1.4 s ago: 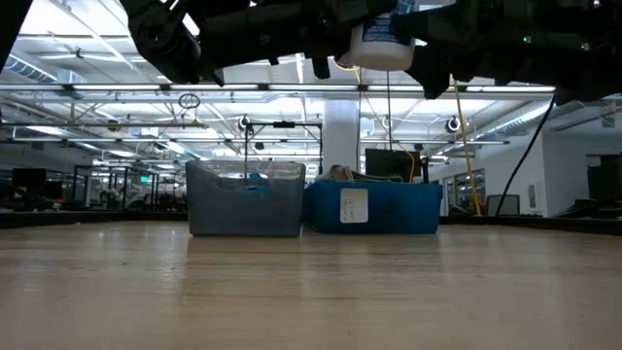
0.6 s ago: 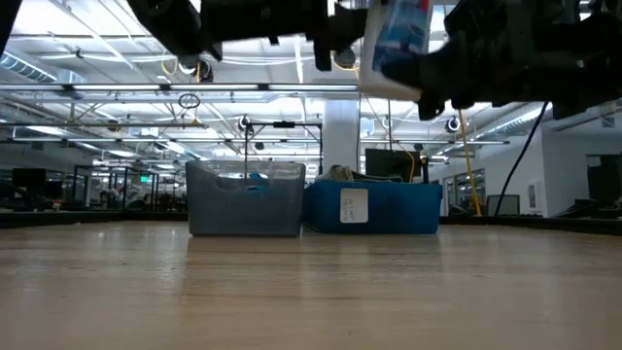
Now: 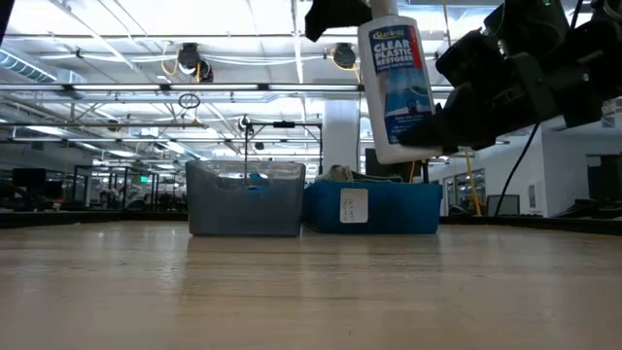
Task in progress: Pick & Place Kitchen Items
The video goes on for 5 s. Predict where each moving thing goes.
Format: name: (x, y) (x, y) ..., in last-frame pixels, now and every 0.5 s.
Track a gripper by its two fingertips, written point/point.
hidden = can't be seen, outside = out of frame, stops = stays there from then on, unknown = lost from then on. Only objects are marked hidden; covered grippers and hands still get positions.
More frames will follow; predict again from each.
white plastic restorer bottle: (397, 76) (362, 74) (327, 71) (293, 69) (278, 103) (263, 137) (249, 171) stops
robot's left gripper: (385, 22)/outside (390, 22)/outside (372, 8)/outside (297, 20)/(301, 12) (272, 97)/(277, 94) (261, 126)/(264, 124) (253, 122)/(264, 116) (208, 39)/(206, 6) outside outside outside
robot's right gripper: (393, 130)/(390, 133) (394, 133)/(391, 136) (393, 125)/(387, 131) (405, 96)/(391, 118) (421, 76)/(402, 103) (422, 78)/(403, 104) (422, 78)/(403, 105) (423, 80)/(403, 105) (421, 73)/(401, 99) stops

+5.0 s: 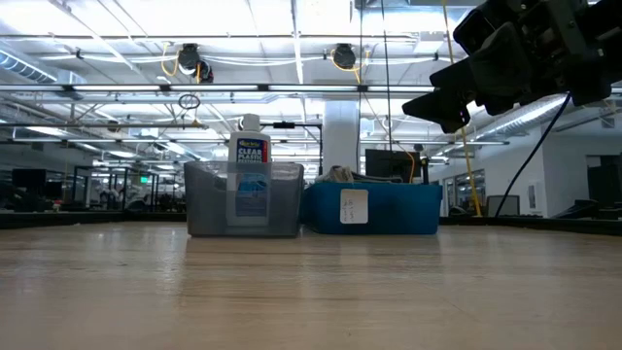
white plastic restorer bottle: hidden hidden hidden (171, 90) (295, 127) (331, 130) (340, 131) (340, 131) (339, 132) (332, 133) (328, 133)
robot's left gripper: outside outside outside (152, 17)/(152, 2) (282, 43)/(281, 27) (332, 47)/(336, 9) outside outside outside (217, 1)/outside (233, 34)/outside
robot's right gripper: (421, 73)/(401, 99) (421, 73)/(401, 99) (420, 71)/(401, 97) (420, 72)/(400, 97) (420, 72)/(400, 97) (421, 73)/(401, 99) (446, 72)/(416, 102) (465, 132)/(432, 156) (381, 177)/(362, 188) (307, 165)/(307, 178) (313, 181)/(312, 183)

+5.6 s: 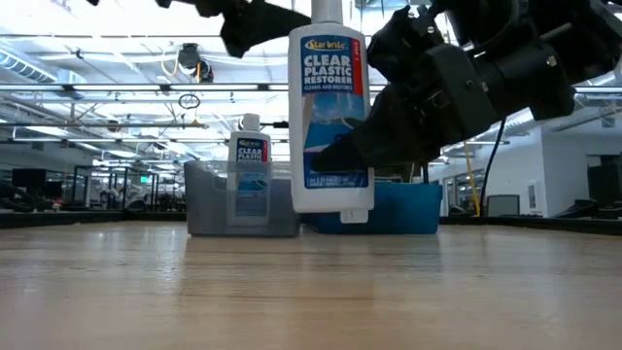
white plastic restorer bottle: (329, 101) (324, 91) (321, 89) (320, 93) (321, 95) (321, 95) (321, 95) (320, 93) (319, 90) stops
robot's left gripper: (315, 19)/outside (331, 15)/outside (332, 33)/outside (335, 25)/(338, 9) (334, 30)/outside (334, 31)/outside (334, 31)/outside (336, 24)/(338, 9) (334, 32)/outside (335, 30)/outside (336, 31)/(341, 4)
robot's right gripper: (318, 150)/(318, 153) (310, 138)/(311, 141) (307, 131)/(308, 135) (307, 136)/(309, 140) (308, 139)/(309, 142) (308, 138)/(309, 142) (308, 138)/(309, 141) (308, 138)/(309, 142) (306, 134)/(307, 137) stops

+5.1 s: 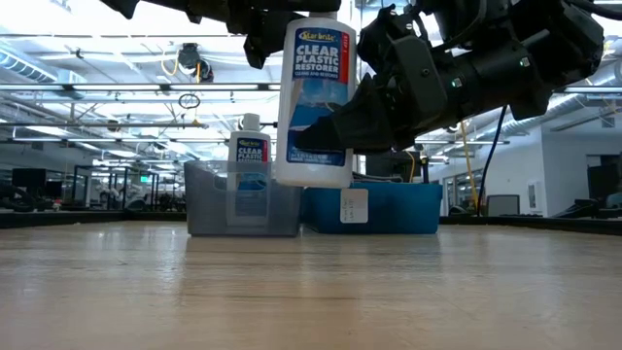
white plastic restorer bottle: (318, 88) (317, 87) (317, 88) (311, 93) (297, 105) (283, 117) (275, 134) (275, 158) (275, 169) stops
robot's left gripper: (336, 31)/(341, 4) (337, 25)/outside (338, 22)/outside (339, 18)/(342, 3) (333, 17)/(338, 4) (288, 14)/(294, 7) (283, 85)/(290, 81) (282, 115)/(287, 111) (281, 113)/(295, 103) (274, 37)/(286, 15) outside
robot's right gripper: (305, 130)/(306, 134) (304, 130)/(306, 134) (304, 130)/(306, 134) (307, 126)/(309, 135) (389, 87)/(375, 105) (452, 31)/(429, 63) (472, 31)/(444, 63) (471, 30)/(443, 61) (469, 24)/(441, 57) stops

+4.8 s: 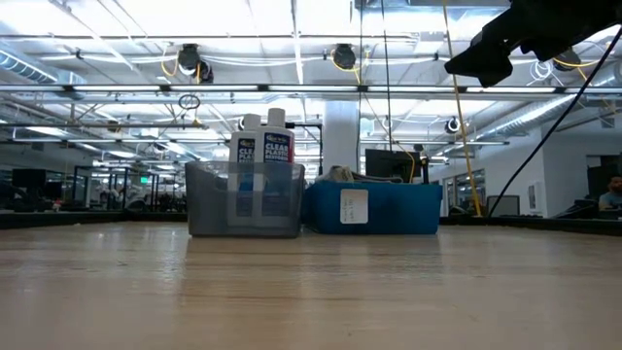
white plastic restorer bottle: hidden hidden hidden hidden hidden hidden hidden hidden hidden (372, 122) (399, 99)
robot's left gripper: outside outside outside outside outside outside outside (167, 8)/outside (309, 69)/(311, 52) (326, 55)/(328, 38) (328, 29)/outside
robot's right gripper: (469, 24)/(442, 57) (467, 19)/(440, 53) (466, 18)/(439, 52) (466, 18)/(439, 51) (466, 18)/(439, 51) (466, 17)/(439, 52) (466, 17)/(439, 52) (450, 24)/(425, 58) (422, 103)/(397, 129) (385, 126)/(359, 161) (390, 133)/(380, 141)

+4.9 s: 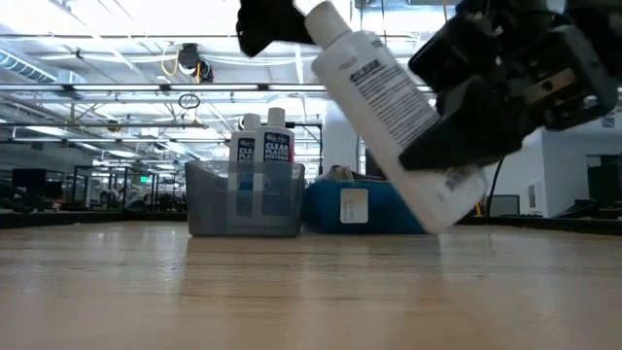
white plastic restorer bottle: (393, 116) (424, 33) (436, 33) (416, 29) (409, 27) (408, 29) (408, 28) (308, 52) (256, 118) (258, 162) (258, 163)
robot's left gripper: (329, 42)/outside outside (380, 5)/outside outside outside outside outside outside (274, 56)/(282, 50) (272, 108)/(280, 104) (271, 109)/(283, 103)
robot's right gripper: (383, 144)/(373, 152) (406, 71)/(401, 79) (425, 56)/(419, 65) (397, 61)/(393, 70) (388, 60)/(384, 69) (388, 60)/(384, 68) (388, 58)/(383, 70) (401, 33)/(389, 63) (417, 39)/(402, 68) stops

